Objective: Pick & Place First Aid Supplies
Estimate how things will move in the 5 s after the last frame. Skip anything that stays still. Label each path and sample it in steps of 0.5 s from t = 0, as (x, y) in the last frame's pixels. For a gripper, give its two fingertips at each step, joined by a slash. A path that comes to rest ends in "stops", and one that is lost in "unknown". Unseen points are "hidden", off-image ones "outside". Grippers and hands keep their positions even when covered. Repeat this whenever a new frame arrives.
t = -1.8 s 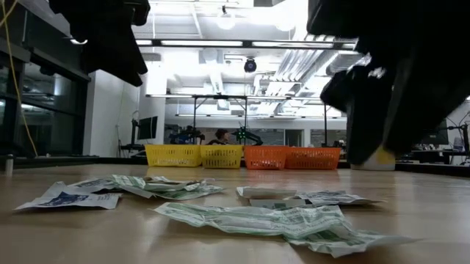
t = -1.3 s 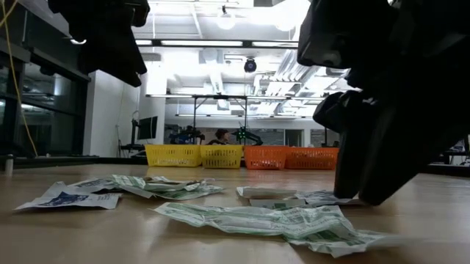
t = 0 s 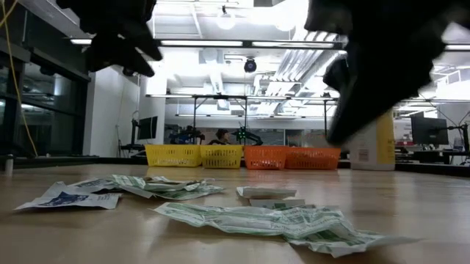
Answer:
blue and white wipe packet: (348, 143) (291, 97) (265, 99) (249, 98) (241, 95) (235, 89) (232, 90) (220, 100) (218, 116) (226, 131) (222, 142)
robot's left gripper: (153, 75)/(160, 60) (191, 89)/(201, 74) (215, 92)/(224, 76) (232, 98)/(239, 82) (231, 100)/(239, 86) (234, 96)/(238, 88) (235, 93)/(235, 93) (225, 103)/(225, 103) (219, 115)/(219, 115) (231, 128)/(231, 128) (224, 136)/(225, 135)
robot's right gripper: (333, 145)/(333, 145) (292, 90)/(292, 90) (271, 100)/(271, 100) (252, 100)/(252, 100) (245, 96)/(245, 96) (239, 89)/(239, 89) (238, 86)/(239, 87) (283, 85)/(291, 92) (297, 99)/(304, 102) (299, 105)/(305, 107) (300, 105)/(305, 108)

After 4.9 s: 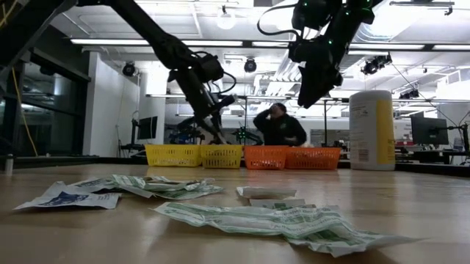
blue and white wipe packet: (222, 139) (222, 152) hidden hidden hidden hidden hidden hidden hidden hidden hidden
beige wrapped bandage: (266, 193) (266, 193) (266, 193) (266, 193) (266, 193) (266, 193) (256, 188) (253, 183) (290, 169) (325, 116) (308, 107)
robot's left gripper: (222, 137)/(223, 137) (217, 136)/(227, 131) (198, 127)/(208, 123) (186, 112)/(194, 110) (153, 109)/(161, 103) (141, 103)/(148, 94) (140, 101)/(148, 91) (139, 101)/(148, 91) (141, 100)/(150, 89) (157, 90)/(167, 76) (171, 80)/(183, 65)
robot's right gripper: (300, 105)/(305, 108) (299, 105)/(304, 108) (298, 103)/(302, 107) (286, 79)/(286, 88) (294, 91)/(287, 105) (267, 152)/(261, 153) (257, 199)/(254, 193) (271, 224)/(270, 221) (296, 191)/(296, 191) (323, 122)/(323, 122) (309, 112)/(309, 112)

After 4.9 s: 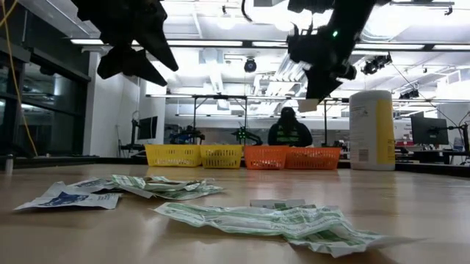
beige wrapped bandage: (308, 106) (308, 113) (305, 124) (307, 136) hidden hidden hidden hidden hidden hidden hidden
robot's left gripper: (166, 84)/(177, 69) (179, 67)/(192, 56) (181, 71)/(193, 63) (187, 81)/(196, 75) (188, 83)/(196, 76) (188, 81)/(196, 74) (182, 71)/(191, 63) (153, 110)/(167, 99) (132, 157)/(150, 147) (131, 179)/(150, 169) (132, 191)/(151, 181)
robot's right gripper: (310, 109)/(310, 109) (313, 120)/(313, 120) (309, 128)/(309, 128) (311, 134)/(314, 134) (281, 121)/(287, 123) (250, 95)/(250, 99) (249, 90)/(246, 93) (248, 90)/(250, 92) (251, 88)/(254, 91) (255, 87)/(258, 90) (260, 91)/(261, 96)

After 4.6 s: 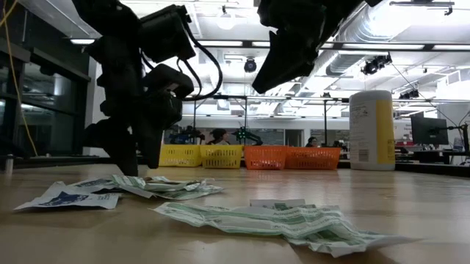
long white wrapped bandage: (171, 181) (171, 181) (171, 181) (170, 180) (167, 174) (164, 174) (160, 177) (180, 164) (234, 131) (267, 56) (270, 43)
robot's left gripper: (132, 183)/(151, 172) (132, 191)/(150, 181) (131, 192)/(150, 182) (133, 192)/(151, 182) (134, 192)/(152, 182) (142, 190)/(160, 179) (152, 186)/(152, 185) (152, 183)/(152, 183) (219, 126)/(219, 126) (256, 55)/(256, 55) (261, 39)/(261, 39)
robot's right gripper: (256, 87)/(259, 91) (255, 98)/(255, 101) (210, 144)/(210, 144) (209, 169)/(209, 169) (208, 176)/(208, 176) (199, 184)/(199, 184) (200, 185)/(200, 185) (214, 127)/(214, 127) (265, 68)/(265, 68) (281, 41)/(283, 49) (279, 47)/(283, 59)

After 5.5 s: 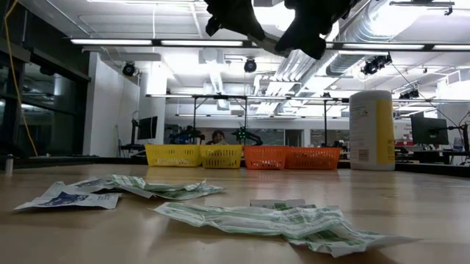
long white wrapped bandage: (269, 43) (270, 46) (297, 87) (302, 103) (305, 121) (303, 141) hidden hidden hidden hidden hidden
robot's left gripper: (261, 39)/(261, 39) (264, 35)/(266, 33) (237, 55)/(245, 52) (235, 78)/(241, 74) (236, 68)/(239, 62) (227, 66)/(229, 59) (221, 68)/(222, 60) (221, 67)/(221, 59) (213, 68)/(214, 60) (182, 77)/(181, 66) (133, 104)/(136, 90)
robot's right gripper: (277, 49)/(277, 50) (278, 53)/(278, 53) (304, 88)/(304, 88) (318, 111)/(318, 111) (306, 126)/(306, 126) (300, 145)/(300, 145) (303, 148)/(306, 149) (297, 132)/(309, 135) (279, 107)/(287, 112) (264, 86)/(270, 93) (268, 77)/(273, 86)

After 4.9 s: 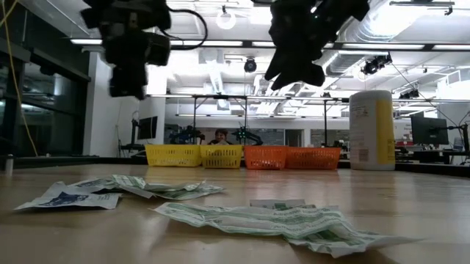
blue and white wipe packet: (95, 185) (95, 185) (96, 185) (97, 186) (99, 186) (110, 184) (114, 183) (143, 169) (191, 125) (213, 112) (223, 122)
green and white bandage packet: (131, 182) (131, 182) (130, 181) (130, 179) (131, 178) (144, 178) (149, 178) (155, 181) stops
robot's left gripper: (144, 98)/(146, 84) (121, 113)/(112, 104) (127, 152)/(112, 149) (113, 187)/(93, 188) (109, 202)/(89, 207) (108, 203)/(100, 205) (112, 199)/(111, 199) (140, 165)/(140, 165) (187, 115)/(187, 115) (205, 110)/(205, 110) (216, 120)/(216, 120)
robot's right gripper: (266, 79)/(271, 88) (274, 63)/(277, 75) (292, 55)/(293, 67) (328, 59)/(327, 71) (375, 74)/(372, 82) (375, 76)/(373, 80) (364, 76)/(363, 79) (329, 81)/(331, 83) (283, 74)/(288, 78) (284, 88)/(289, 91) (285, 95)/(291, 97)

